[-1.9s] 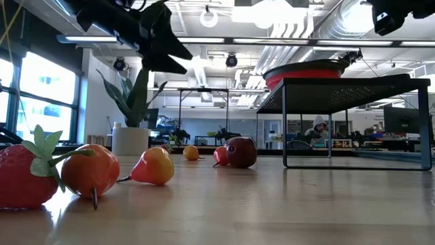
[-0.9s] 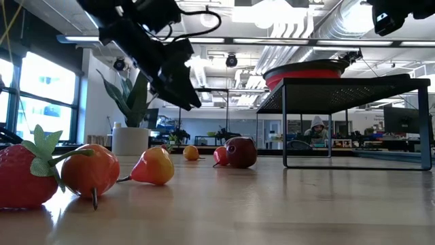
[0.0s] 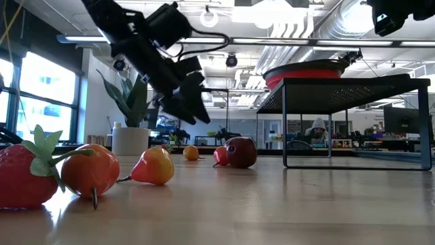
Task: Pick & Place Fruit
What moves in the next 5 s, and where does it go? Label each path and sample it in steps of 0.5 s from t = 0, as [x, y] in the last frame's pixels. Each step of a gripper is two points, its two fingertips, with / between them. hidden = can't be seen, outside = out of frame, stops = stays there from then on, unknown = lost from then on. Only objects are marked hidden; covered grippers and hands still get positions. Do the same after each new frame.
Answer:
robot's left gripper: [195, 123]/[209, 122] [195, 119]/[211, 115] [189, 128]/[204, 125] [187, 143]/[201, 143] [187, 143]/[201, 143] [182, 148]/[196, 149] [179, 153]/[192, 155] [180, 152]/[192, 154] stops

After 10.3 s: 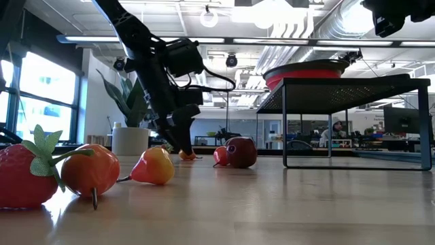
yellow-orange toy pear: [187, 153] [201, 125] [215, 98] [230, 66] [253, 28] [274, 35] [282, 47] [282, 51] hidden hidden hidden
robot's left gripper: [183, 153]/[189, 154] [185, 153]/[191, 153] [194, 138]/[200, 136] [230, 67]/[235, 63] [249, 28]/[254, 22] [274, 36]/[280, 30] [279, 50]/[287, 46] [279, 53]/[287, 48] [275, 63]/[287, 58] [273, 52]/[285, 46] [282, 53]/[284, 52]
robot's right gripper: [365, 3]/[365, 3] [365, 3]/[365, 3] [365, 4]/[365, 4] [366, 8]/[366, 8] [366, 10]/[366, 10] stops

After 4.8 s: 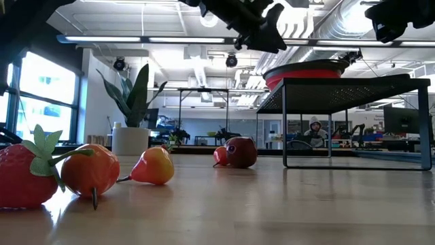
robot's left gripper: [278, 51]/[285, 47] [278, 59]/[279, 59] [233, 50]/[233, 50] [212, 42]/[212, 42] [208, 20]/[208, 19] [206, 5]/[206, 5] outside outside outside [162, 26]/[162, 26] [172, 13]/[172, 11]

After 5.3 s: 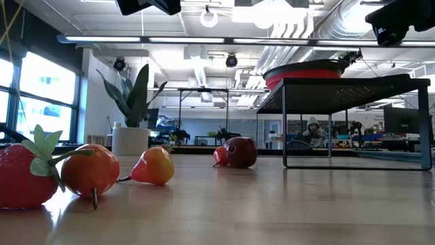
robot's left gripper: [174, 12]/[174, 8] [178, 43]/[180, 5] [183, 51]/[187, 10] [187, 48]/[193, 4] [187, 48]/[194, 3] [189, 49]/[191, 7] [168, 109]/[160, 85] [155, 163]/[148, 165] [157, 166]/[154, 172] stops

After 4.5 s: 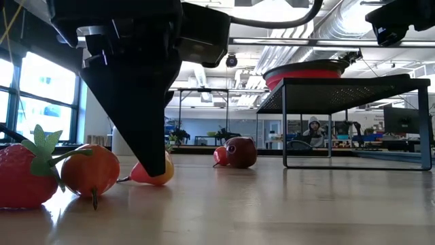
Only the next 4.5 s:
red and yellow toy pear: [154, 167] [153, 167] [153, 167] [189, 146] [265, 61] [295, 10] [281, 26] [280, 31] [281, 65] hidden
robot's left gripper: [156, 167]/[156, 171] [156, 167]/[156, 170] [157, 167]/[155, 171] [183, 157]/[188, 157] [266, 76]/[277, 62] [293, 16]/[300, 6] [279, 31]/[285, 26] [279, 34]/[285, 29] [281, 65]/[288, 62] [275, 70]/[282, 67]
robot's right gripper: [367, 17]/[367, 17] [367, 17]/[367, 17] [367, 17]/[367, 17] [367, 17]/[367, 18] [376, 11]/[376, 11] [376, 12]/[376, 12] [376, 12]/[376, 12] [365, 20]/[365, 20] stops

